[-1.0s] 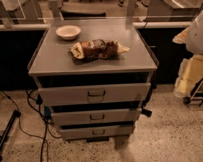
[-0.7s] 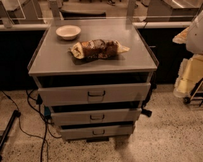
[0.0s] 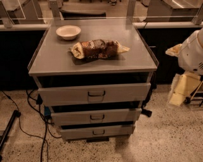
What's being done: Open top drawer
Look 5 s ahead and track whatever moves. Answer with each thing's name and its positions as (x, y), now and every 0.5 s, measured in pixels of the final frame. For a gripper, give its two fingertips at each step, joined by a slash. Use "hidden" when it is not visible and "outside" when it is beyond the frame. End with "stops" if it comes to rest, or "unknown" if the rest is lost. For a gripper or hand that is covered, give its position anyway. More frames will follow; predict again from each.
robot gripper: (166, 53)/(172, 105) (158, 63)/(163, 113) (146, 77)/(150, 122) (145, 79)/(149, 123) (144, 83)/(147, 127) (138, 83)/(141, 125) (133, 82)/(135, 122) (128, 80)/(130, 118) (125, 79)/(127, 115) (122, 78)/(124, 112) (119, 77)/(121, 109)

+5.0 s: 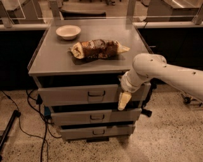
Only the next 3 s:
gray drawer with black handle: (94, 93) (94, 93) (94, 93) (94, 93) (94, 94) (95, 97) (95, 101)
robot gripper: (119, 77)/(121, 109) (119, 78)/(121, 110) (119, 80)/(121, 112) (119, 81)/(123, 113) (119, 84)/(125, 116) (119, 87)/(128, 120) (118, 92)/(132, 126)

